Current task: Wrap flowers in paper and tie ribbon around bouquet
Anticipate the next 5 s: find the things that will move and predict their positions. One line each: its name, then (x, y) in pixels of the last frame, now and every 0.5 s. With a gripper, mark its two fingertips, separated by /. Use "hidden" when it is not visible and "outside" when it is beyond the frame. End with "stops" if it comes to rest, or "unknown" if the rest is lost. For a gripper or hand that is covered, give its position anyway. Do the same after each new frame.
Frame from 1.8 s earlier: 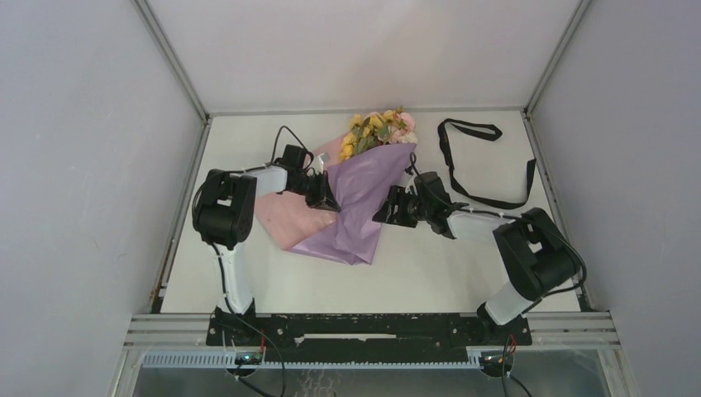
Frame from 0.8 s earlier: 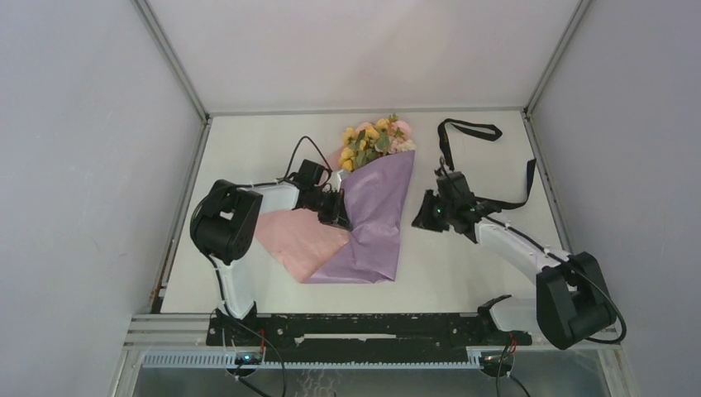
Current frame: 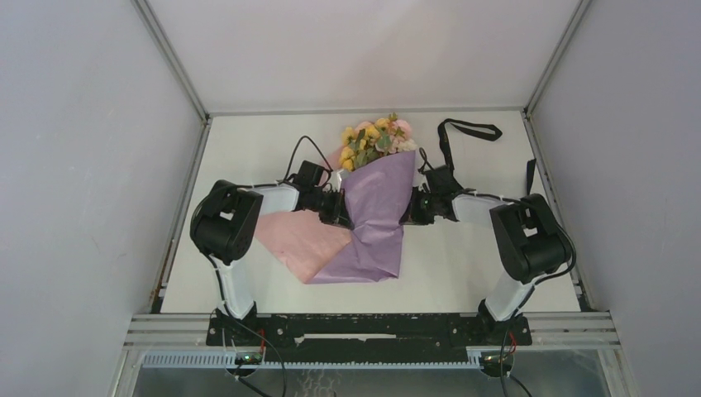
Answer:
purple and pink wrapping paper: (343, 222) (341, 222) (338, 222) (339, 221) (340, 221) (337, 220) (335, 220) (335, 220) (342, 218) (351, 215) (361, 212)
robot's left gripper: (353, 227)/(353, 227) (352, 227)/(352, 227) (341, 225)/(347, 225) (237, 220)/(264, 217) (261, 229)/(284, 229) (300, 230)/(301, 230) (280, 215)/(286, 214) (238, 222)/(261, 212) (262, 213)/(278, 203) (280, 214)/(280, 214) (331, 197)/(331, 197)
robot's right gripper: (402, 221)/(402, 221) (377, 229)/(377, 229) (361, 255)/(361, 255) (356, 257)/(356, 257) stops

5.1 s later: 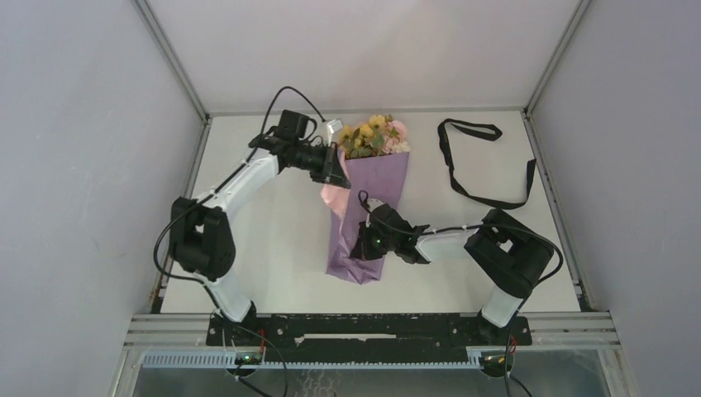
purple and pink wrapping paper: (364, 211) (365, 211) (367, 212) (368, 210) (371, 209) (371, 209) (372, 209) (373, 209) stops
robot's left gripper: (349, 186)/(349, 186) (365, 193)/(365, 193) (367, 200)/(367, 200) (375, 195)/(375, 195) (398, 193)/(398, 193) (389, 203)/(389, 203) (389, 203)/(389, 203) (388, 200)/(390, 201) (377, 182)/(380, 185) (385, 253)/(385, 255) (385, 276)/(385, 280)
robot's right gripper: (352, 256)/(352, 256) (358, 260)/(358, 260) (391, 241)/(391, 241) (396, 230)/(397, 231) (388, 226)/(388, 226) (406, 224)/(409, 224) (389, 216)/(404, 218) (397, 228)/(397, 228) stops

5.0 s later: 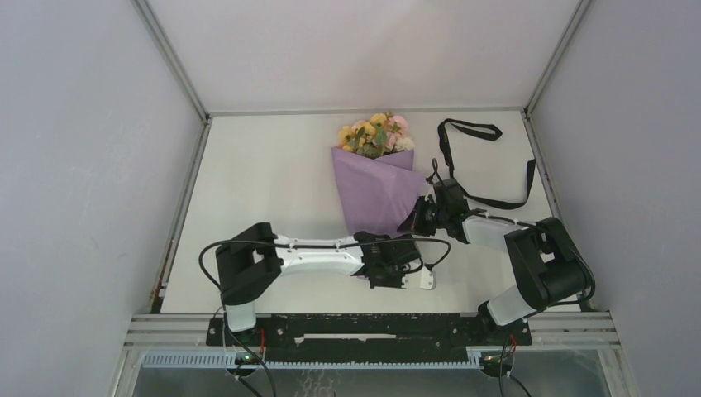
purple and pink wrapping paper: (378, 207) (379, 207) (380, 207) (379, 207) (371, 208) (361, 208) (358, 199) stops
black ribbon: (482, 165) (482, 165) (482, 165) (482, 165) (482, 165) (482, 165) (482, 165) (482, 165) (482, 165) (482, 165) (467, 182)
robot's left gripper: (384, 277)/(384, 280) (390, 239)/(390, 243) (386, 262)/(385, 267) (386, 260)/(385, 266) (374, 247)/(373, 265) (354, 205)/(370, 232) (353, 203)/(371, 228) (355, 207)/(361, 215) (355, 211)/(355, 211) (351, 215)/(351, 215) (351, 218)/(351, 218)
robot's right gripper: (400, 228)/(400, 228) (400, 228)/(400, 228) (407, 219)/(416, 224) (393, 210)/(403, 216) (389, 218)/(389, 218) (371, 207)/(371, 207) (366, 201)/(366, 201) (366, 201)/(366, 201) (393, 188)/(402, 194) (450, 179)/(470, 189) (435, 199)/(435, 199)

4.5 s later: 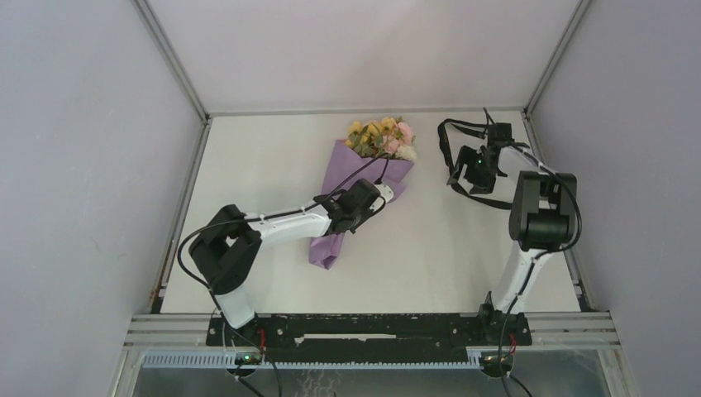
yellow and pink flowers: (379, 144) (379, 144) (379, 144) (379, 144) (379, 144) (379, 142) (379, 140) (379, 138) (379, 135) (378, 129) (377, 129)
black ribbon: (482, 165) (465, 183) (449, 202) (434, 218) (424, 230) stops
robot's left gripper: (351, 216)/(351, 216) (351, 218)/(351, 218) (351, 218)/(351, 218) (350, 218)/(350, 218) (350, 217)/(350, 217) (350, 217)/(350, 217) (350, 218)/(350, 218) (356, 211)/(356, 211) (358, 206)/(361, 210) (392, 216)/(391, 235) (412, 233)/(412, 254)
robot's right gripper: (449, 183)/(469, 192) (435, 194)/(435, 194) (485, 134)/(485, 134) (425, 171)/(425, 171) (421, 204)/(427, 206) (391, 180)/(411, 190) (372, 188)/(390, 203) (366, 190)/(379, 204) (373, 189)/(373, 189) (377, 181)/(377, 181) (380, 185)/(380, 185)

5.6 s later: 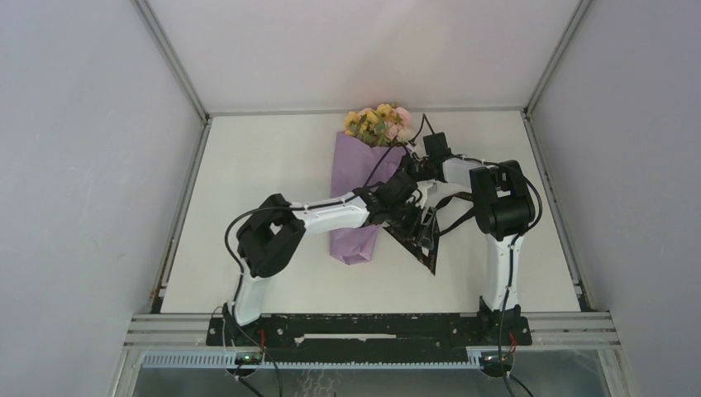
purple and pink wrapping paper: (363, 189) (364, 191) (366, 194) (367, 197) (369, 198) (365, 212) (364, 218) (362, 223) stops
yellow and pink flowers: (377, 129) (377, 130) (378, 131) (378, 132) (379, 133) (373, 143) (371, 147) (369, 151) stops
black ribbon: (427, 229) (428, 233) (428, 237) (424, 241) (401, 247) (399, 238) stops
robot's left gripper: (416, 240)/(433, 247) (421, 247)/(422, 247) (369, 293)/(369, 293) (297, 298)/(297, 298) (276, 265)/(276, 265) (285, 227)/(285, 227) (300, 211)/(300, 211) (319, 196)/(319, 196) (313, 215)/(322, 238) (283, 207)/(301, 211) (297, 232)/(317, 225)
robot's right gripper: (383, 189)/(383, 189) (384, 191)/(384, 191) (385, 190)/(385, 190) (386, 187)/(386, 187) (387, 188)/(387, 188) (384, 201)/(384, 201) (383, 215)/(383, 215) (379, 219)/(379, 219) stops

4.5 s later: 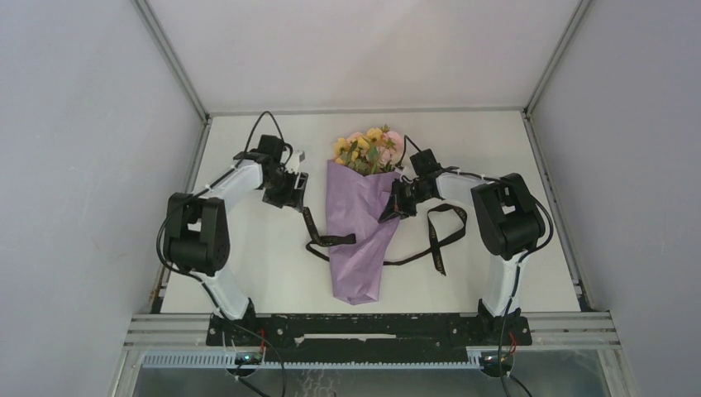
black ribbon: (394, 238) (394, 238) (394, 238) (393, 236) (388, 230) (392, 234) (391, 234) (390, 233) (387, 231) (385, 229) (377, 230)
robot's left gripper: (284, 207)/(302, 210) (298, 233)/(318, 225) (326, 238)/(328, 237) (304, 219)/(304, 219) (328, 177)/(328, 177) (362, 224)/(362, 224) stops
robot's right gripper: (380, 221)/(380, 221) (381, 222)/(381, 222) (382, 221)/(382, 221) (383, 223)/(383, 223) (382, 224)/(382, 224) (383, 220)/(386, 221) (423, 209)/(432, 212) (433, 230)/(443, 233) (429, 232)/(440, 235) (431, 228)/(437, 229) (445, 223)/(445, 223)

